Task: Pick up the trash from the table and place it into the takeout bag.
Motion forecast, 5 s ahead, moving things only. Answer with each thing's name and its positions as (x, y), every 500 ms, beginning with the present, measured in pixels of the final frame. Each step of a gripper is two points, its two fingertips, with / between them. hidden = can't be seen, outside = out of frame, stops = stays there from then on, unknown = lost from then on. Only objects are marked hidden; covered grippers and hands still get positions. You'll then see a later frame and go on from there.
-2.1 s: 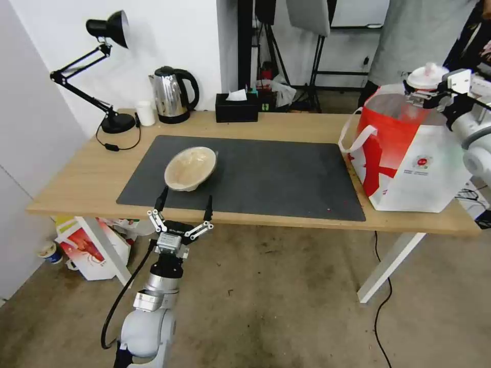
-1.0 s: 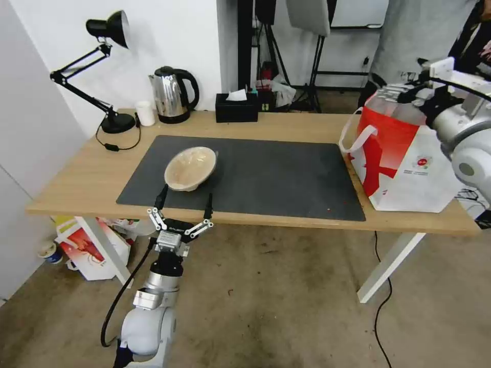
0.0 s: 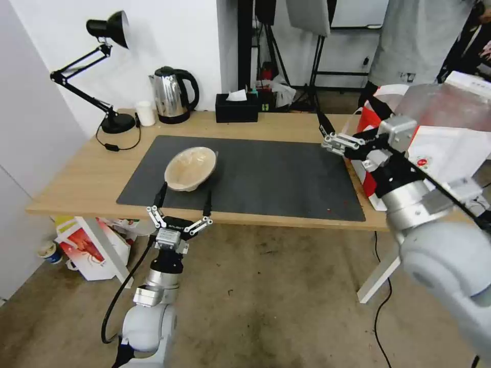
robot's left gripper: (168, 184)/(209, 192) (168, 181)/(209, 190) (167, 181)/(208, 189) (166, 181)/(208, 189) (165, 181)/(207, 189) (164, 181)/(206, 190) (147, 182)/(190, 195) (132, 167)/(173, 190) (136, 159)/(174, 186) (142, 154)/(179, 184) (141, 158)/(175, 191)
robot's right gripper: (368, 96)/(319, 110) (393, 129)/(339, 135) (394, 181)/(339, 180) (393, 208)/(338, 206) stops

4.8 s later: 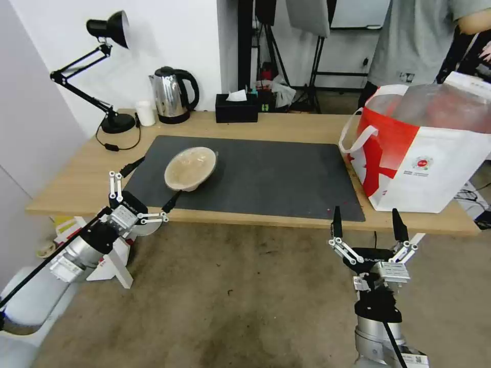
robot's left gripper: (145, 159)/(180, 190) (135, 154)/(168, 187) (142, 155)/(171, 190) (149, 156)/(175, 191) (148, 168)/(168, 201) (151, 166)/(171, 199) (150, 164)/(169, 197) (147, 168)/(165, 200) (140, 167)/(158, 198) (143, 165)/(162, 196) (146, 167)/(163, 198)

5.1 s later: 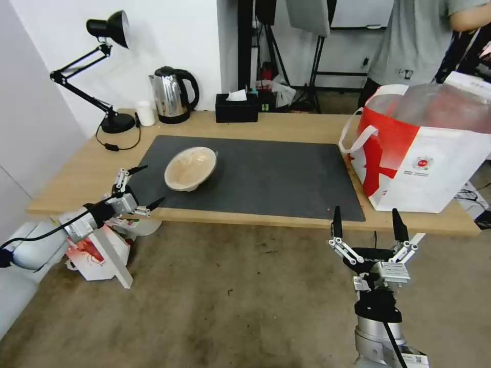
beige disposable bowl: (190, 169) (190, 169) (190, 169) (190, 169) (189, 168) (188, 166) (185, 165) (177, 158) (175, 142) (179, 113) (207, 63)
robot's left gripper: (146, 167)/(163, 198) (148, 166)/(164, 196) (156, 165)/(171, 195) (158, 168)/(172, 197) (165, 168)/(178, 196) (171, 169)/(181, 197) (177, 178)/(181, 189) (176, 179)/(176, 179) (172, 163)/(172, 163) (172, 135)/(173, 135) (199, 87)/(199, 88)

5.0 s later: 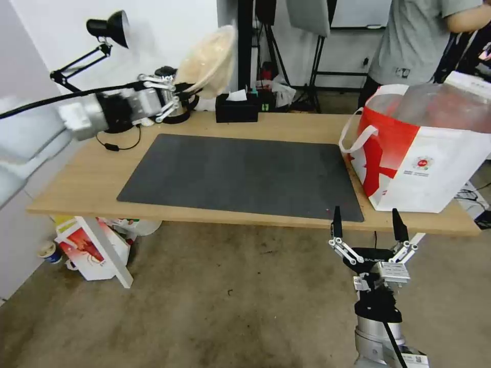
beige disposable bowl: (207, 63) (248, 54) (289, 45) (334, 42) (374, 43) (403, 49) (421, 59) (420, 67) (420, 76) hidden hidden
robot's left gripper: (199, 87)/(199, 88) (246, 67)/(246, 68) (277, 62)/(277, 63) (319, 64)/(319, 64) (358, 63)/(358, 64) (384, 72)/(384, 72) (419, 85)/(419, 85) (417, 100)/(417, 100) (403, 99)/(403, 99) (407, 85)/(405, 107) (409, 72)/(404, 118)

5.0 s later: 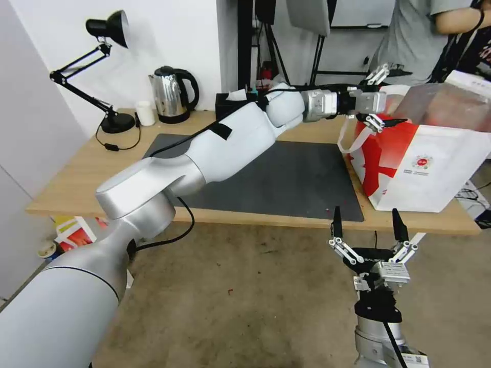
robot's left gripper: (409, 72)/(404, 118) (364, 56)/(369, 102) (317, 38)/(335, 80) (283, 30)/(313, 65) (236, 42)/(269, 74) (193, 66)/(233, 90) (160, 85)/(206, 104) (118, 105)/(171, 117) (92, 136)/(151, 141) (88, 153)/(149, 157) (114, 174)/(169, 181)

